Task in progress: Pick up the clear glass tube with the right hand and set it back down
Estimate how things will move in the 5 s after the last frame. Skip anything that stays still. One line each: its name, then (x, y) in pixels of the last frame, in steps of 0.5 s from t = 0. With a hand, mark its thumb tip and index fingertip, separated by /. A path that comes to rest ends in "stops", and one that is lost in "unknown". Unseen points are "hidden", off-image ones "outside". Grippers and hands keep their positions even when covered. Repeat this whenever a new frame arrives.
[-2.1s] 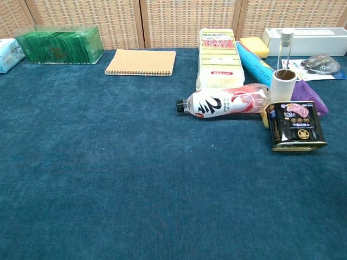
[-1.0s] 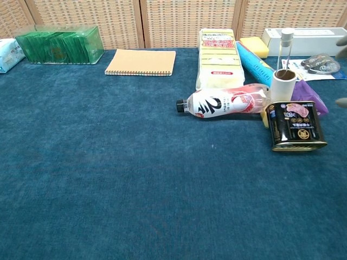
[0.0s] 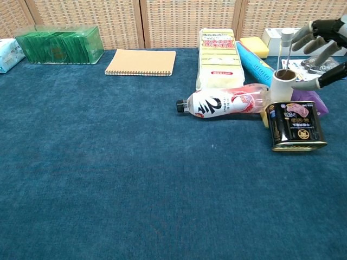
robot hand: (292, 86)/(291, 42) (278, 84)/(275, 45) (279, 83)/(274, 48) (284, 81)/(281, 51) (282, 79)/(279, 53) (274, 79)/(272, 53) (273, 77)/(276, 57) (273, 74)/(278, 58) (269, 71)/(276, 57) (261, 67)/(271, 54) (255, 60)/(268, 48)

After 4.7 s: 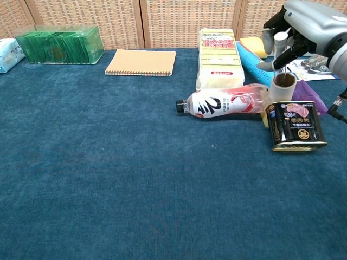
clear glass tube with white stopper: (280, 69) (278, 62) (278, 55) (280, 46) (282, 35) (287, 27) (293, 21) (304, 16) (319, 15) (339, 27) (346, 35)
robot hand: (257, 66)/(268, 53) (253, 55)/(267, 44) (252, 46)/(268, 37) (253, 33)/(271, 25) (256, 16)/(277, 7) (262, 2)/(284, 1) outside outside outside outside outside

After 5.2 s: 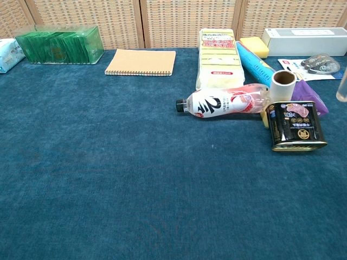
clear glass tube with white stopper: (346, 36) (346, 38) (346, 43) (338, 71) (323, 70) (327, 67) (323, 43) (307, 61) (322, 65) (309, 33) (289, 16)
robot hand: outside outside outside (286, 32)/(331, 23) (271, 51)/(309, 42) (275, 46)/(314, 37) (269, 13)/(309, 2) (253, 51)/(290, 40) (264, 56)/(303, 43) outside outside

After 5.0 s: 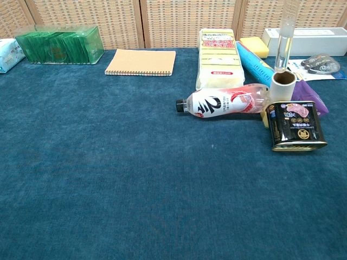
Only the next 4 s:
clear glass tube with white stopper: (289, 16) (282, 17) (289, 16) (293, 24) (287, 34) (281, 44) (281, 73) stops
robot hand: outside outside outside (261, 2)/(290, 0) (253, 14)/(281, 5) (248, 32)/(266, 21) (248, 43)/(251, 30) (269, 37)/(261, 14) (343, 17)/(325, 23)

